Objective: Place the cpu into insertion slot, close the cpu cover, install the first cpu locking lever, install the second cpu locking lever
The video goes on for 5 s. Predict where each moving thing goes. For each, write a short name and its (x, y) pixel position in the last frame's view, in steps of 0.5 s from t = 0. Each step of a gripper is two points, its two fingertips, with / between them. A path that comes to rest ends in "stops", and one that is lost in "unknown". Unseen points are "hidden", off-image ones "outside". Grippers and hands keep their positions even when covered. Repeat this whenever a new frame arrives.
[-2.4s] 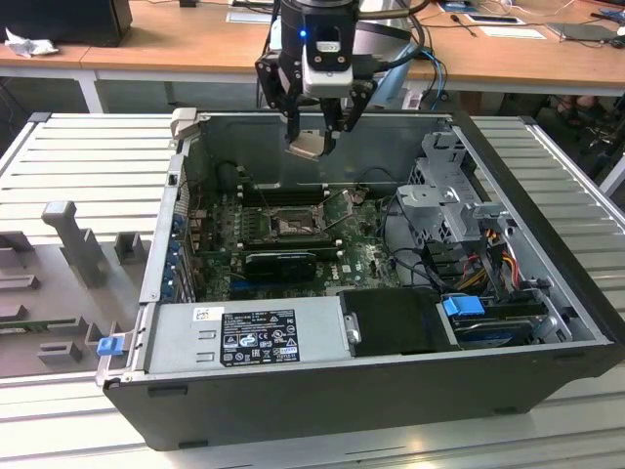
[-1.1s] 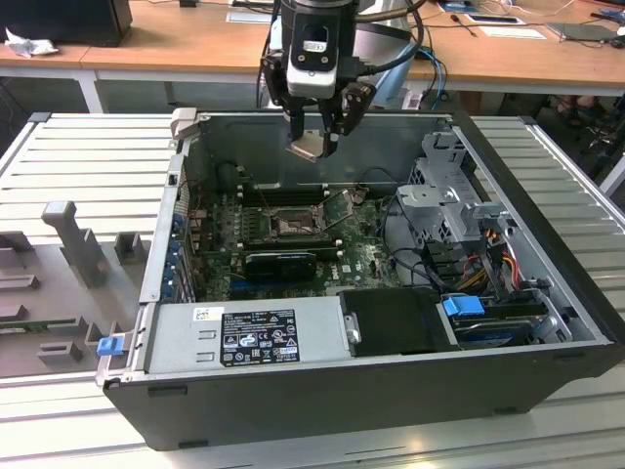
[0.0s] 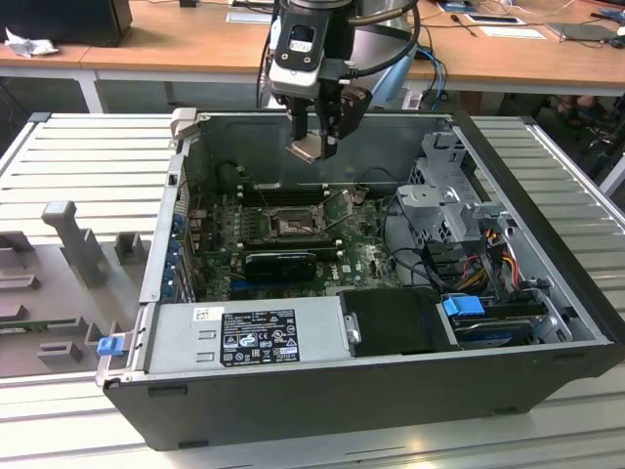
square silver CPU: (310, 148) (311, 148) (311, 148) (311, 149) (312, 149) (313, 150) (314, 151) (315, 153) (315, 155) stops
gripper: (326, 157)/(302, 142) (326, 158)/(303, 142) (326, 159)/(305, 142) (326, 160)/(306, 142) (325, 160)/(308, 142) (324, 163)/(311, 143) (323, 164)/(313, 144) (322, 166)/(314, 146) (322, 168)/(314, 148) stops

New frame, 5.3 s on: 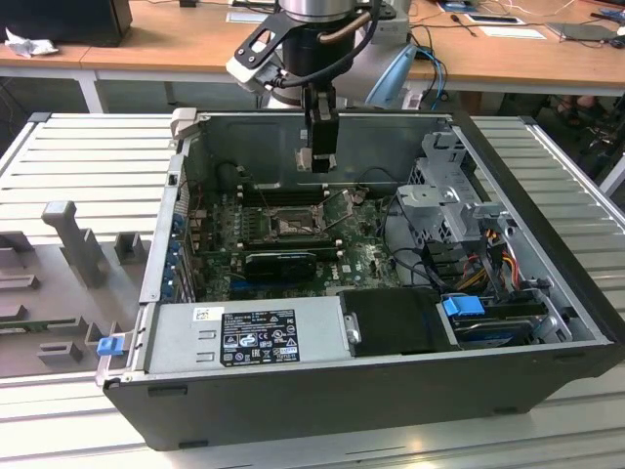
square silver CPU: (315, 160) (315, 164) (315, 168) (315, 172) (314, 176) (314, 180) (313, 183) (313, 187) (313, 190) (313, 193) (312, 198)
gripper: (320, 173)/(316, 152) (319, 178)/(316, 157) (318, 180)/(318, 160) (317, 185)/(317, 165) (317, 190)/(317, 169) (316, 193)/(317, 172) (316, 196)/(316, 175) (316, 198)/(316, 178) (315, 202)/(316, 181) (315, 206)/(315, 185) (314, 212)/(314, 191)

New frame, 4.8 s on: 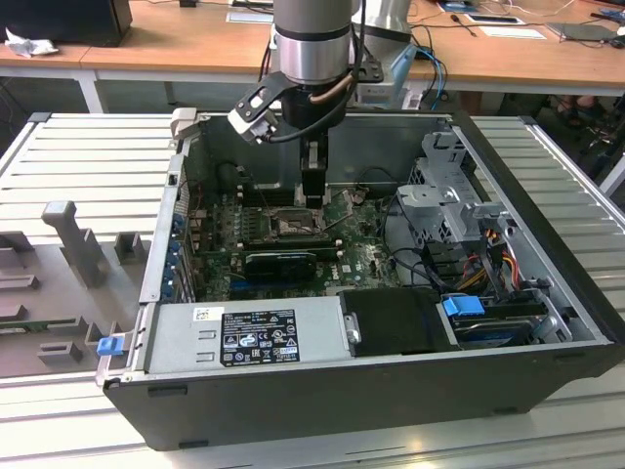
square silver CPU: (312, 195) (311, 201) (311, 202) (311, 203) (311, 205) (306, 206) (303, 208) (302, 210) (301, 212) stops
gripper: (314, 209)/(315, 189) (314, 214)/(313, 193) (314, 215)/(313, 194) (314, 218)/(312, 197) (313, 219)/(310, 199) (308, 219)/(305, 198) (306, 221)/(303, 201) (305, 225)/(302, 205) (304, 230)/(302, 210) stops

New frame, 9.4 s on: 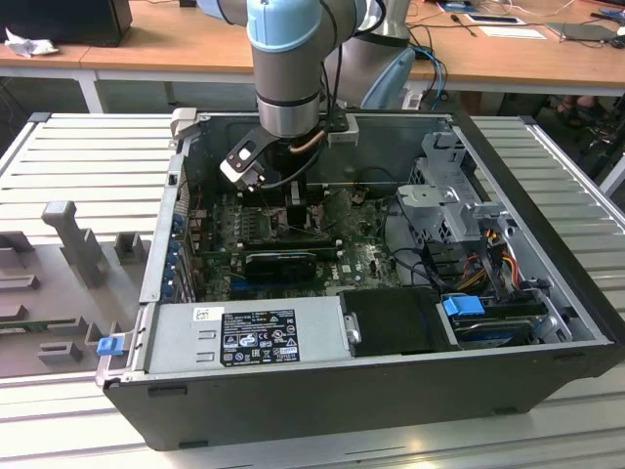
gripper: (297, 233)/(295, 214) (297, 233)/(295, 211) (297, 229)/(295, 207) (297, 224)/(295, 210) (296, 214)/(296, 214) (296, 212)/(296, 212) (296, 211)/(296, 211) (296, 209)/(296, 209) (296, 208)/(296, 208) (304, 208)/(304, 208) (308, 207)/(308, 207)

